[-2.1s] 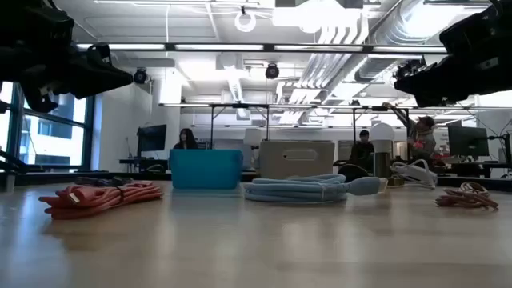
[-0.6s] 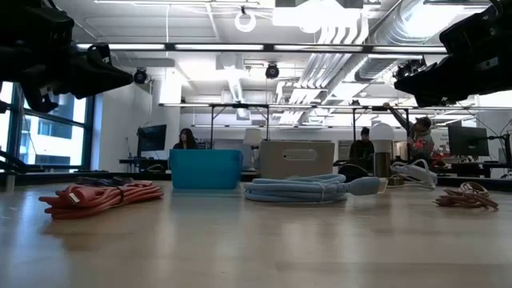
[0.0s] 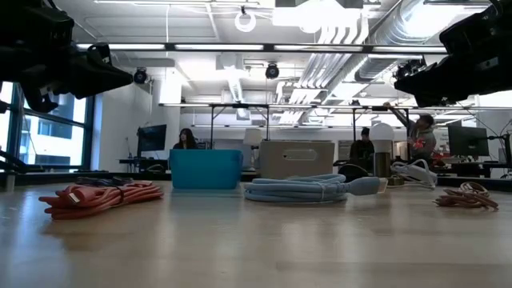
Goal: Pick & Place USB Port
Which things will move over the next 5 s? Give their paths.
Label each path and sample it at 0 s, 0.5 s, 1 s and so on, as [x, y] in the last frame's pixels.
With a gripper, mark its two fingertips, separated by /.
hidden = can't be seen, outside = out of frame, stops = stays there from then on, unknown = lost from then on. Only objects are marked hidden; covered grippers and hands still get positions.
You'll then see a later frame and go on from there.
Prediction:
robot's left gripper: [130, 82]/[129, 83] [130, 82]/[129, 83] [130, 82]/[129, 82] [130, 81]/[129, 82] [133, 84]/[132, 85] [132, 88]/[131, 89] [134, 106]/[128, 108] [137, 108]/[125, 111] stops
robot's right gripper: [397, 86]/[397, 86] [397, 86]/[397, 86] [396, 73]/[395, 74] [391, 64]/[390, 65] [379, 70]/[378, 72] [341, 52]/[339, 55] [317, 67]/[311, 68] [338, 98]/[325, 102] [334, 129]/[318, 131] [324, 152]/[311, 154] [323, 176]/[310, 177]

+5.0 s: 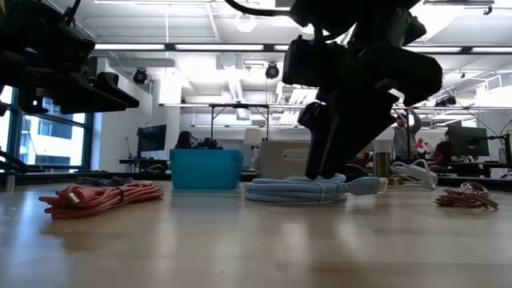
light blue coiled cable: [308, 190] [307, 187] [305, 184] [272, 141] [228, 80] [203, 37] [197, 32] [197, 32] [200, 35] [205, 40] [210, 44]
robot's left gripper: [136, 105]/[123, 108] [135, 105]/[122, 108] [135, 104]/[121, 107] [138, 95]/[126, 94] [141, 62]/[127, 56] [150, 45]/[135, 34] [170, 41]/[155, 30] [181, 36]/[165, 24] [175, 35]/[155, 21] [172, 30]/[150, 16] [184, 29]/[168, 18]
robot's right gripper: [323, 176]/[310, 177] [319, 200]/[308, 200] [307, 200]/[306, 199] [288, 177]/[286, 176] [219, 80]/[219, 79] [200, 51]/[200, 50] [196, 51]/[196, 49] [203, 59]/[203, 58] [208, 65]/[208, 62] [211, 69]/[210, 67] [206, 64]/[206, 62]

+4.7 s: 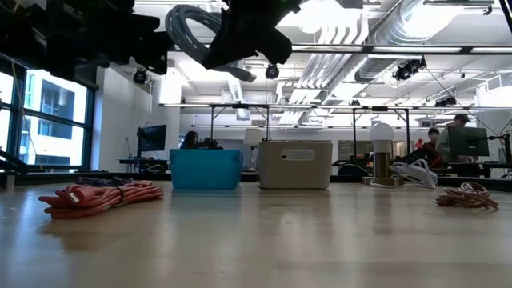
light blue coiled cable: [206, 42] [213, 46] [216, 51] [216, 54] [203, 61] [195, 82] [197, 106] [208, 132] [214, 144] [218, 154] [220, 157]
robot's left gripper: [176, 31]/[156, 19] [196, 31]/[182, 21] [204, 35]/[204, 35] [204, 38]/[204, 38] [194, 47]/[194, 47] [186, 88]/[186, 88] [206, 109]/[206, 109] [211, 128]/[211, 129] [215, 136]/[215, 138] [220, 130]/[219, 134] [218, 54]/[209, 52]
robot's right gripper: [208, 67]/[208, 65] [206, 65]/[206, 63] [208, 69]/[208, 67] [208, 66]/[210, 60] [236, 69]/[238, 52] [259, 53]/[262, 44] [261, 40]/[262, 35] [265, 43]/[265, 38] [265, 43]/[265, 38] [268, 45]/[267, 41] [300, 4]/[301, 7]

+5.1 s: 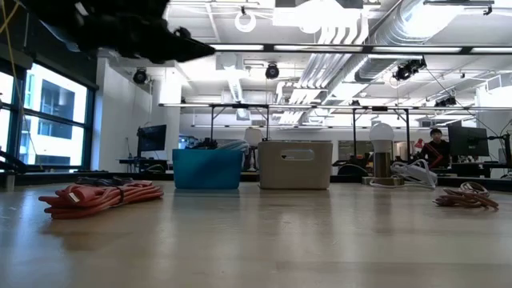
brown bundled cable: [466, 197] [466, 197] [466, 197] [466, 197] [466, 197] [466, 197] [466, 197] [466, 197] [461, 195] [444, 177] [388, 118]
robot's left gripper: [213, 50]/[203, 49] [178, 40]/[166, 40] [173, 43]/[160, 42] [175, 50]/[166, 51] [176, 51]/[168, 53] [178, 58]/[169, 60] [184, 66]/[176, 70] [184, 65]/[175, 70] [183, 65]/[175, 68] [183, 64]/[174, 67] [205, 39]/[196, 39]
robot's right gripper: outside outside/[393, 6] [458, 80]/[433, 96] outside/[481, 130] outside/[477, 155] [507, 173]/[469, 170] [493, 175]/[455, 173] [499, 192]/[460, 188] [486, 212]/[466, 209] [447, 185]/[445, 185] [381, 117]/[380, 117]

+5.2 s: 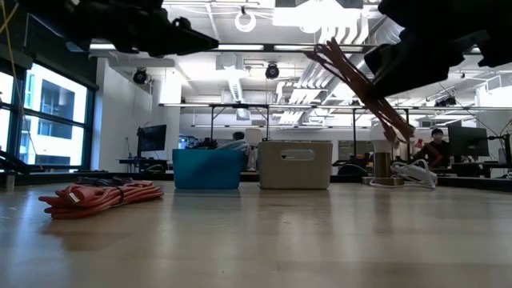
brown bundled cable: [362, 90] [341, 43] [327, 35] [315, 30] [315, 36] [312, 37] [311, 36] [299, 23] [276, 11] [268, 9] [268, 8]
robot's left gripper: [217, 43]/[208, 43] [232, 26]/[220, 23] [243, 17]/[233, 14] [289, 10]/[285, 7] outside outside outside outside outside outside outside
robot's right gripper: [365, 98]/[364, 98] [335, 43]/[334, 43] [316, 34]/[316, 34] [309, 36]/[309, 36] [310, 42]/[310, 43] [309, 43]/[308, 44] [310, 38]/[306, 42] [329, 21]/[322, 25] [343, 28]/[334, 32] [332, 9]/[326, 10] [298, 20]/[302, 13]

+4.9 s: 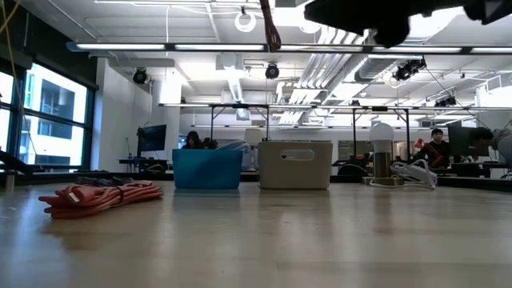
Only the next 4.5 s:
brown bundled cable: [268, 8] [269, 8] [269, 9] [269, 11] [270, 11] [272, 10] [281, 11] [289, 22] [294, 46] [298, 69]
robot's right gripper: [303, 16]/[305, 9] [280, 23]/[286, 16] [251, 25]/[259, 16] [261, 18]/[270, 7] [259, 19]/[268, 10] [256, 19]/[257, 18] [265, 17]/[266, 16] [274, 31]/[275, 29] [281, 56]/[282, 56] [290, 82]/[290, 82]

